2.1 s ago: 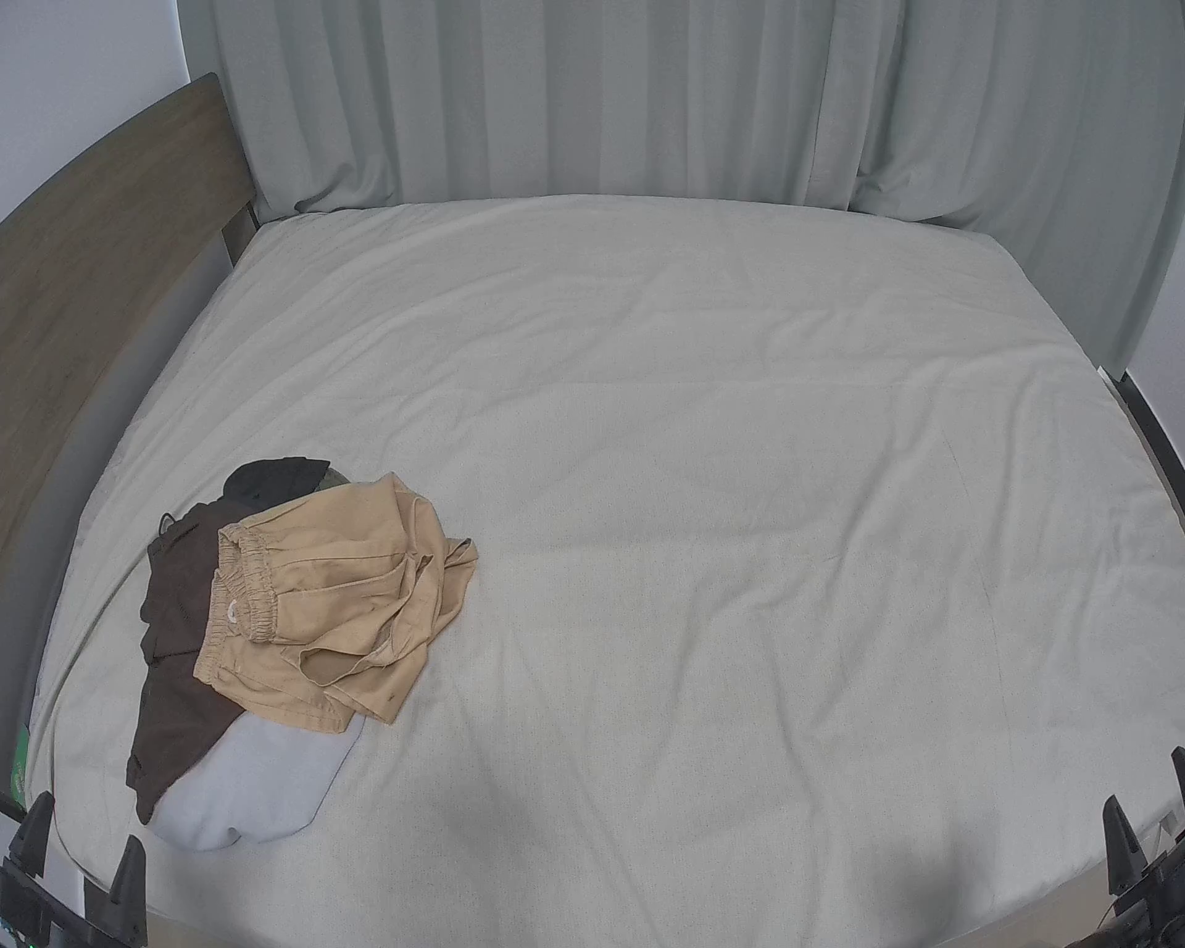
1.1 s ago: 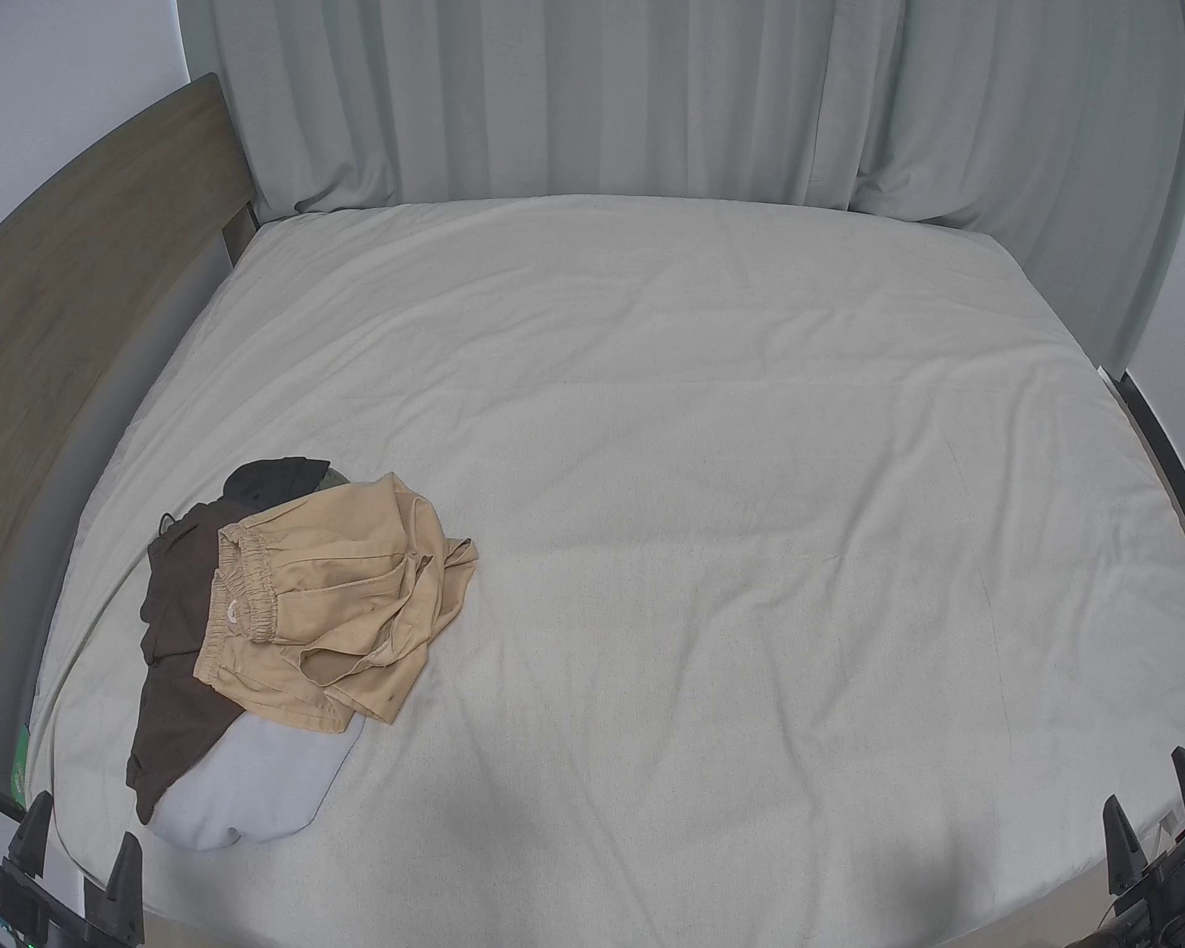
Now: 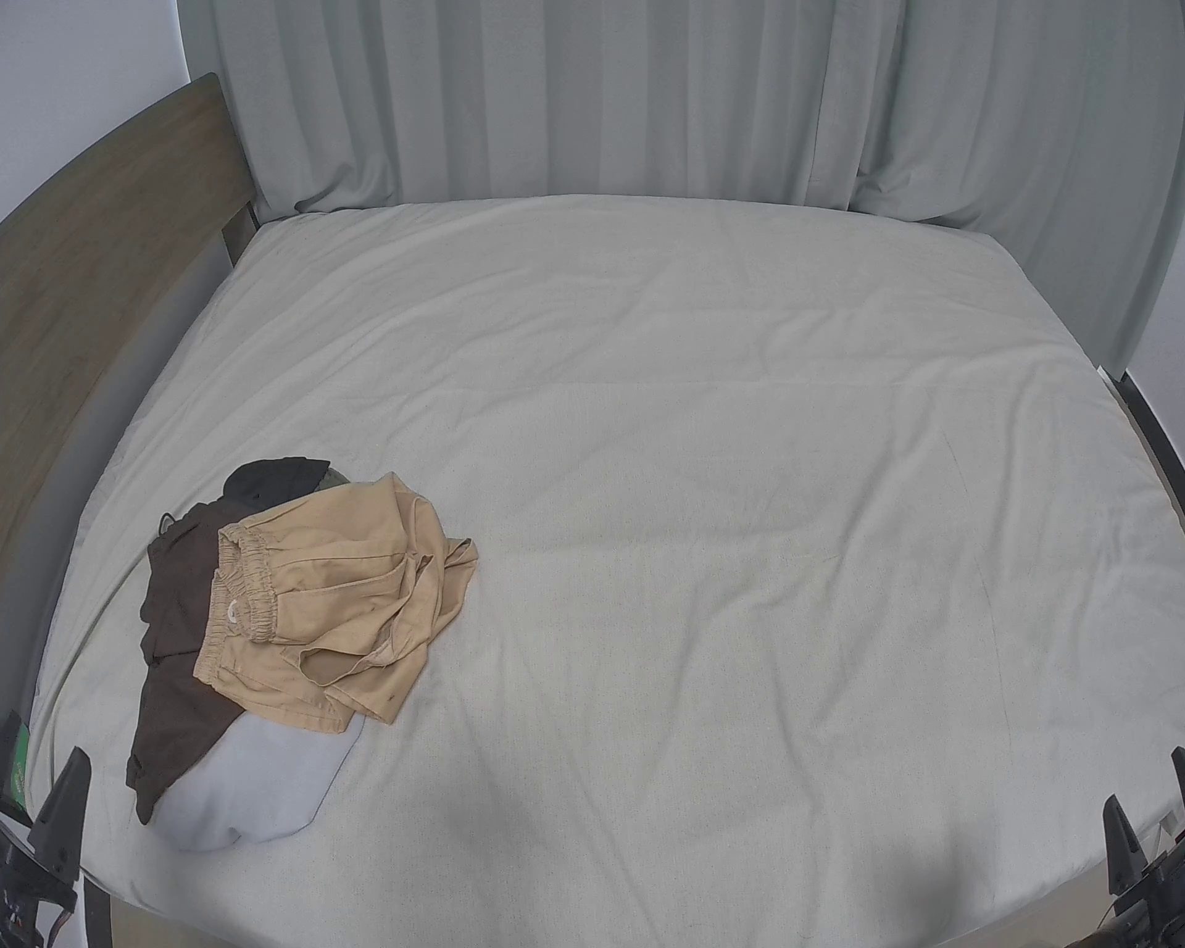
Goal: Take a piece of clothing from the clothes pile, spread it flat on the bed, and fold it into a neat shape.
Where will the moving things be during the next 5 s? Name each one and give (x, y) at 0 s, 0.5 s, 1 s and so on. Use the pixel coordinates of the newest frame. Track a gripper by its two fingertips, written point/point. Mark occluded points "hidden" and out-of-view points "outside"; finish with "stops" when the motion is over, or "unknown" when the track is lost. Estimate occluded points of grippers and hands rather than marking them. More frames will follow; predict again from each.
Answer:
robot's left gripper: (20, 715)/(83, 753) (48, 696)/(104, 725) (73, 654)/(133, 675) (117, 651)/(180, 666) (153, 635)/(215, 646) (159, 623)/(216, 624) (179, 616)/(233, 608) (192, 603)/(245, 591) (209, 597)/(261, 586) (227, 595)/(277, 588) (248, 596)/(294, 593)

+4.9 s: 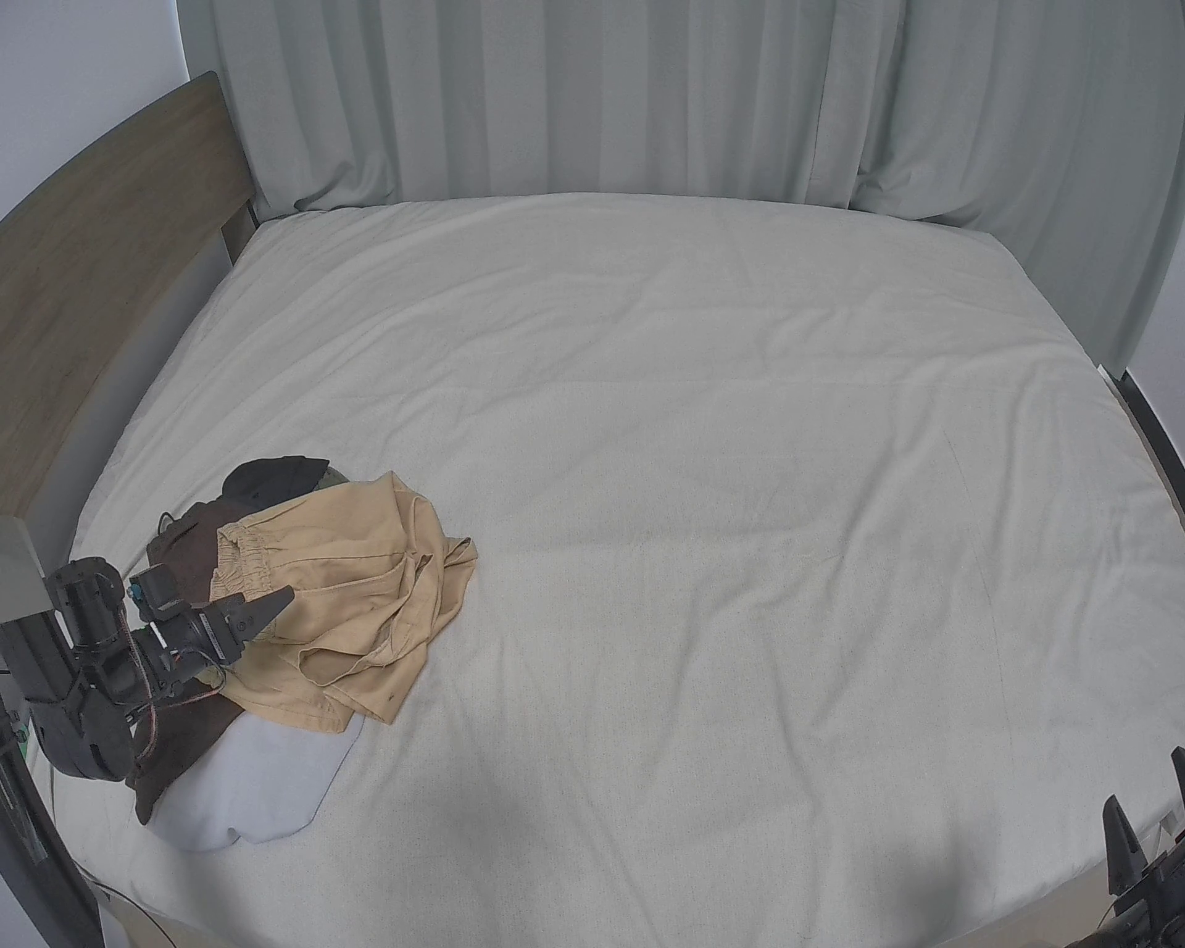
tan drawstring shorts: (333, 604) (333, 604) (335, 604) (337, 605) (338, 607) (339, 607) (340, 606) (342, 605) (354, 601) (383, 593) (412, 586)
robot's left gripper: (244, 599)/(292, 595) (262, 590)/(300, 582) (287, 589)/(329, 587) (292, 592)/(331, 593) (309, 593)/(311, 594) (308, 597)/(310, 597) (308, 555)/(310, 555) (315, 517)/(317, 517) (312, 502)/(314, 501) (315, 451)/(317, 447) (300, 382)/(300, 376)

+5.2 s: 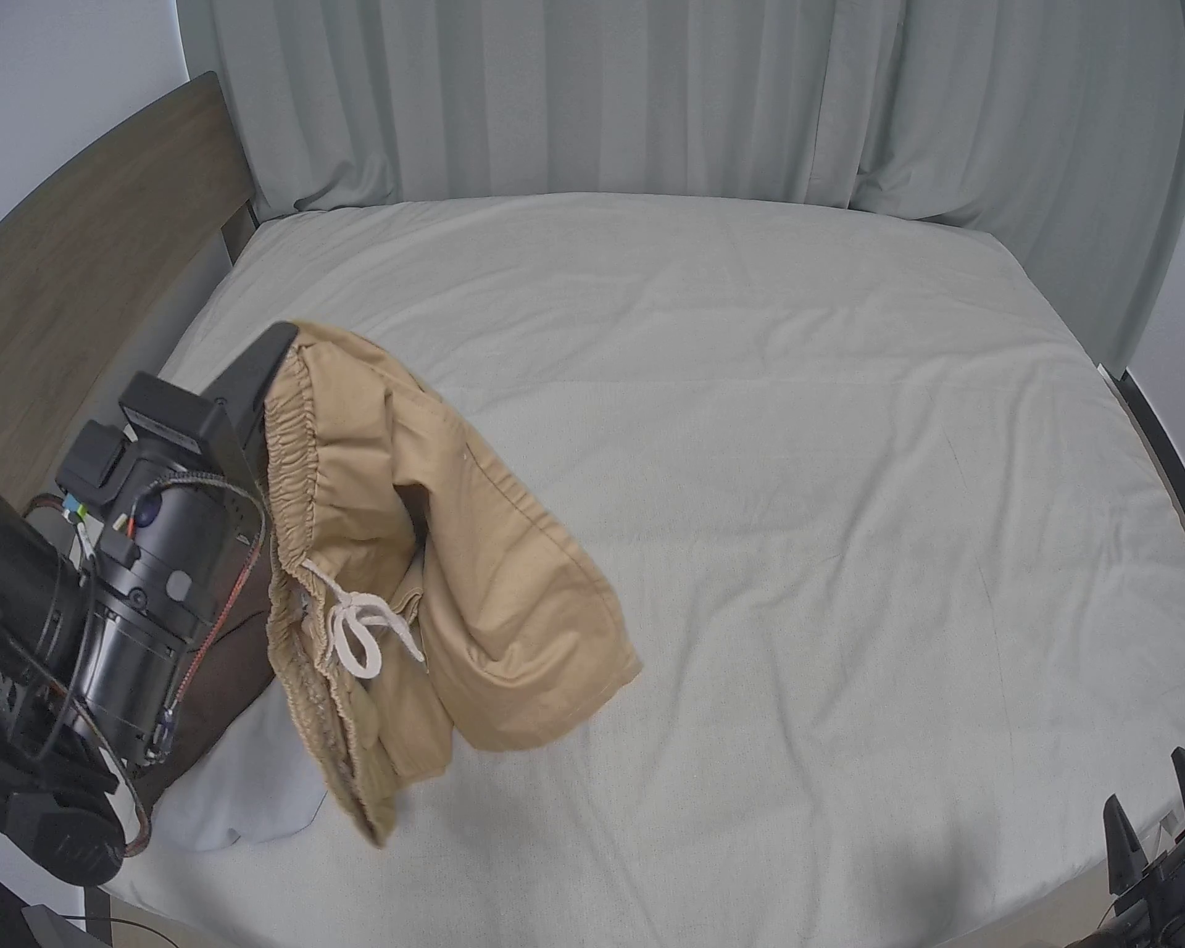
tan drawstring shorts: (424, 583) (425, 551) (441, 609) (548, 644) (863, 640) (844, 654) (735, 681) (693, 694) (676, 698) stops
robot's left gripper: (290, 341)/(288, 334) (249, 273)/(246, 265) (305, 416)/(305, 410) (565, 508)/(569, 503) (1033, 409)/(1040, 404) (875, 391)/(880, 385) (534, 538)/(537, 535) (439, 562)/(442, 559) (430, 582)/(433, 581) (436, 569)/(440, 568) (433, 586)/(437, 585)

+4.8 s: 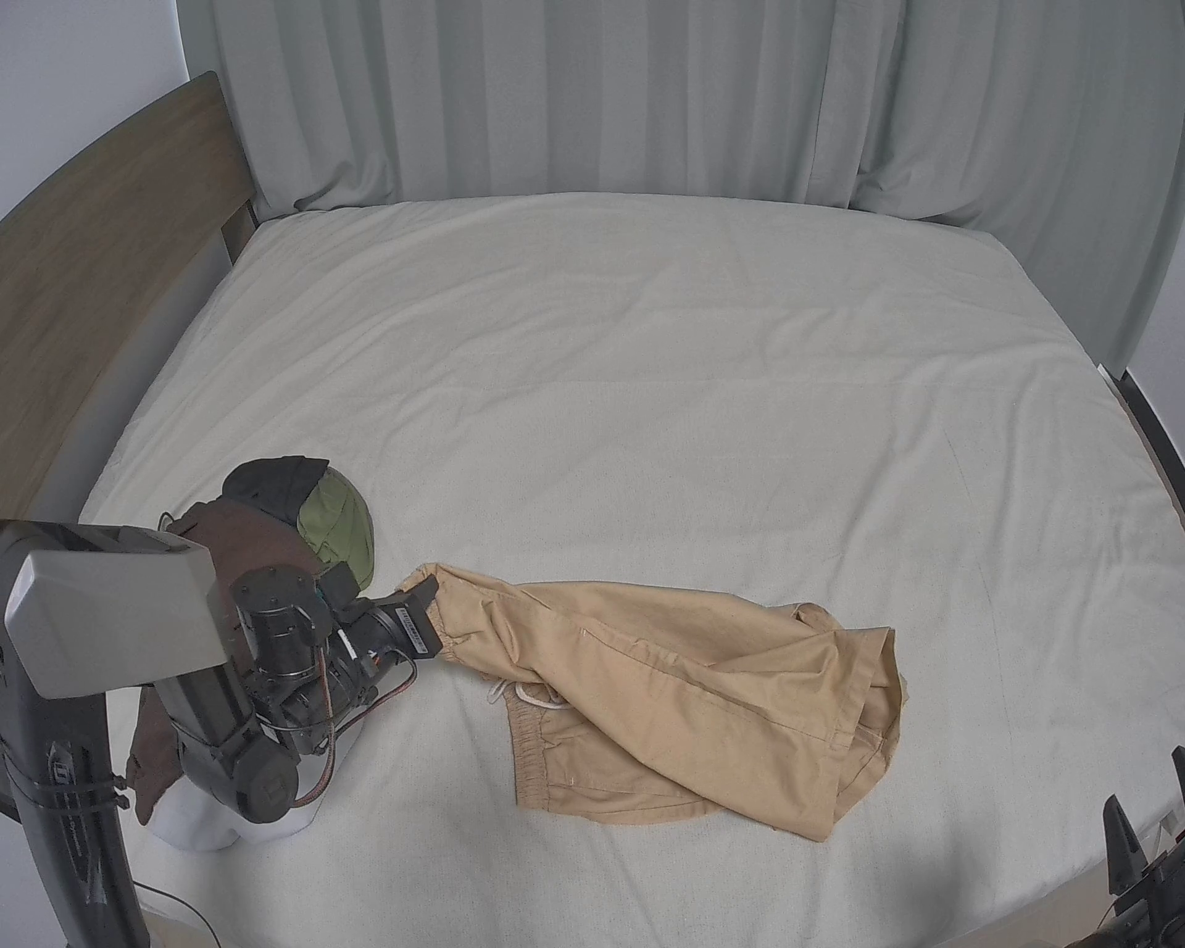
robot's right gripper: (1113, 797)/(1176, 749) (1113, 797)/(1176, 749) (1159, 755)/outside (1130, 759)/outside (1052, 789)/(1103, 700) (992, 782)/(1029, 678) (966, 742)/(991, 662) (922, 720)/(950, 675) (891, 742)/(926, 709) (870, 757)/(910, 733) (834, 768)/(879, 752)

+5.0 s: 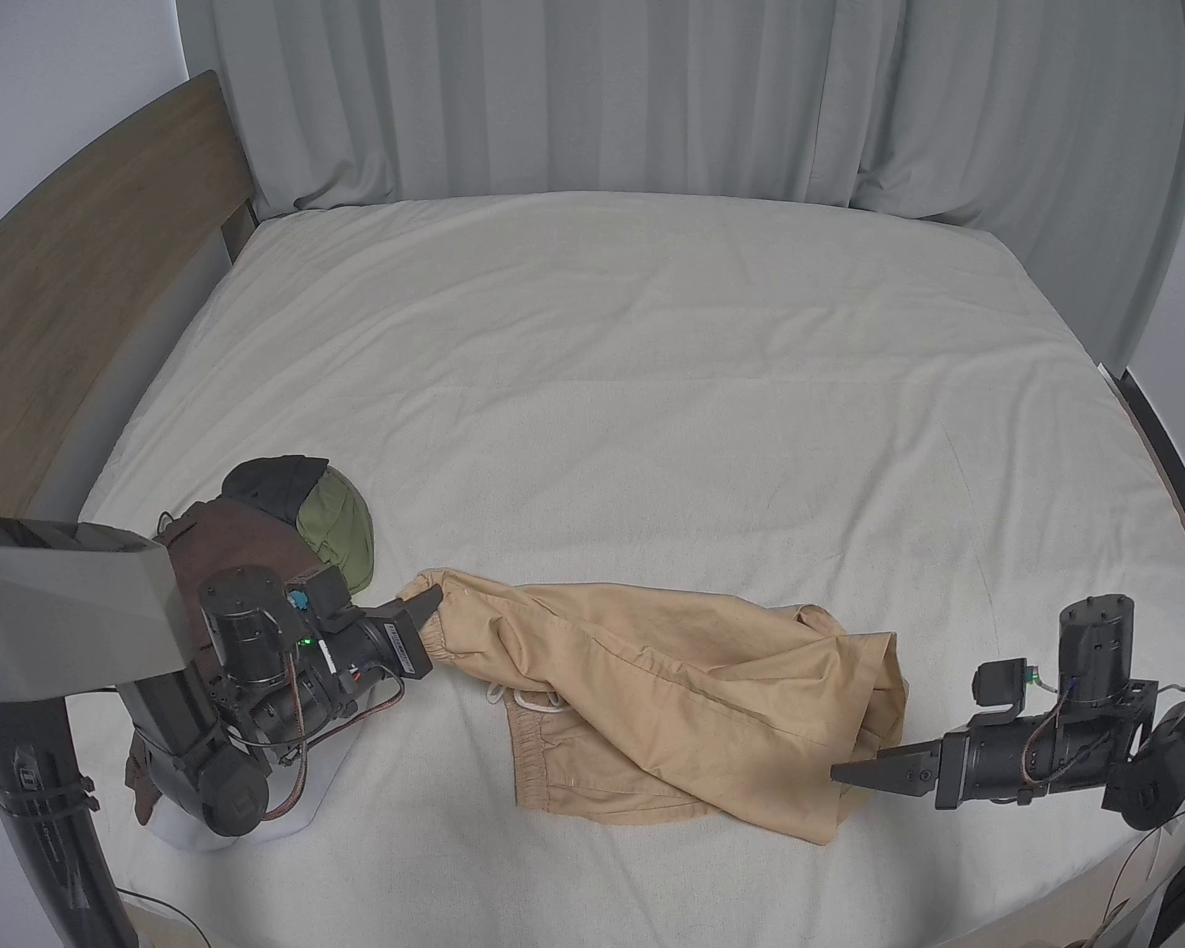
robot's right gripper: (834, 768)/(879, 752) (825, 748)/(872, 741) (812, 741)/(856, 738) (805, 761)/(850, 760) (799, 743)/(843, 746) (823, 742)/(825, 742) (857, 699)/(859, 699) (862, 688)/(864, 688) (824, 713)/(850, 707) (800, 726)/(828, 718) (771, 737)/(808, 729)

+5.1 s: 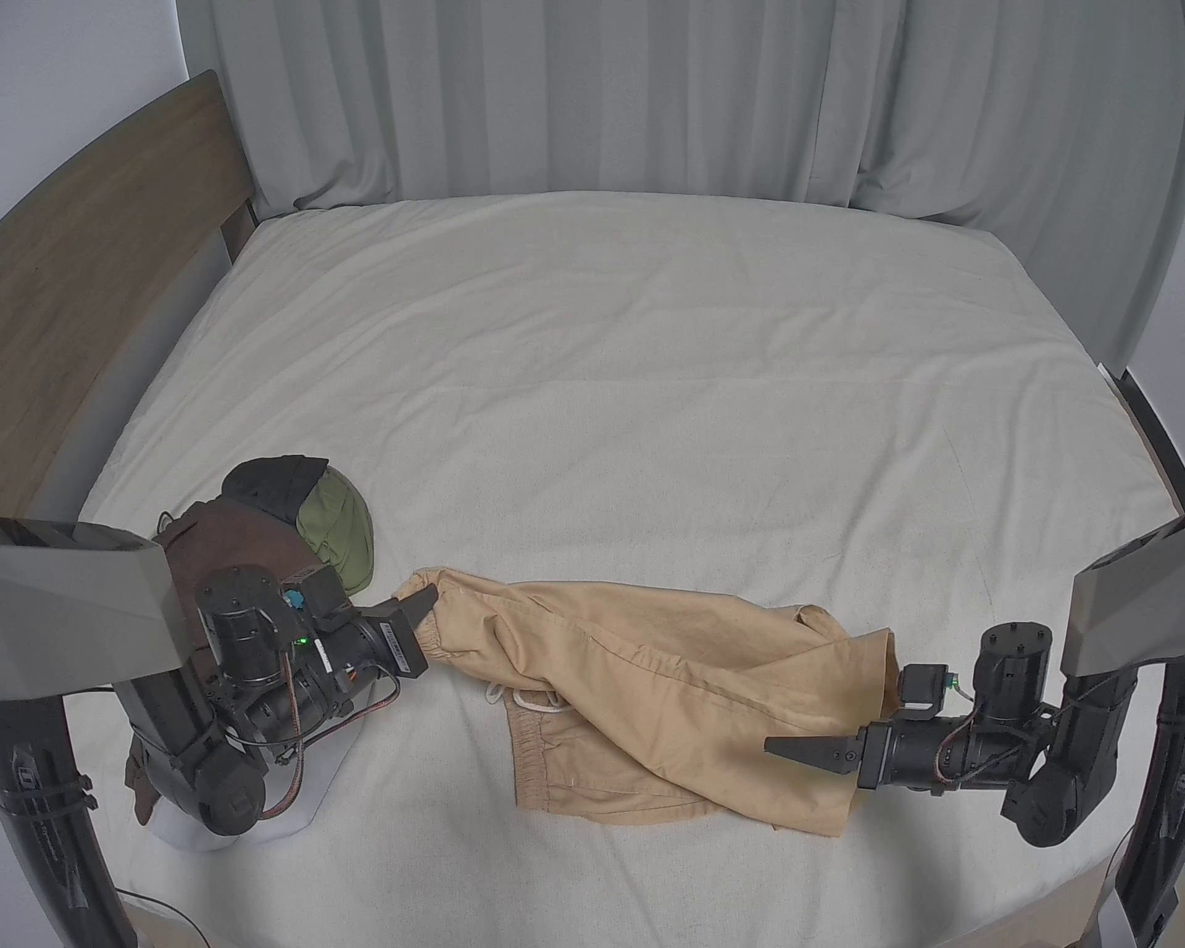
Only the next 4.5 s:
tan drawstring shorts: (672, 698) (672, 697) (667, 691) (654, 683) (643, 681) (624, 680) (597, 674) (605, 680) (617, 676) (621, 667)
robot's left gripper: (430, 593)/(434, 593) (430, 592)/(435, 592) (433, 570)/(437, 570) (435, 557)/(438, 557) (423, 546)/(427, 547) (399, 544)/(402, 545) (364, 522)/(367, 523) (388, 543)/(391, 545) stops
robot's right gripper: (768, 740)/(806, 731) (787, 736)/(790, 735) (789, 694)/(791, 693) (795, 646)/(796, 645) (795, 635)/(796, 634) (786, 644)/(787, 643) (778, 652)/(780, 650) (787, 625)/(789, 624) (810, 595)/(812, 594) (827, 559)/(829, 558)

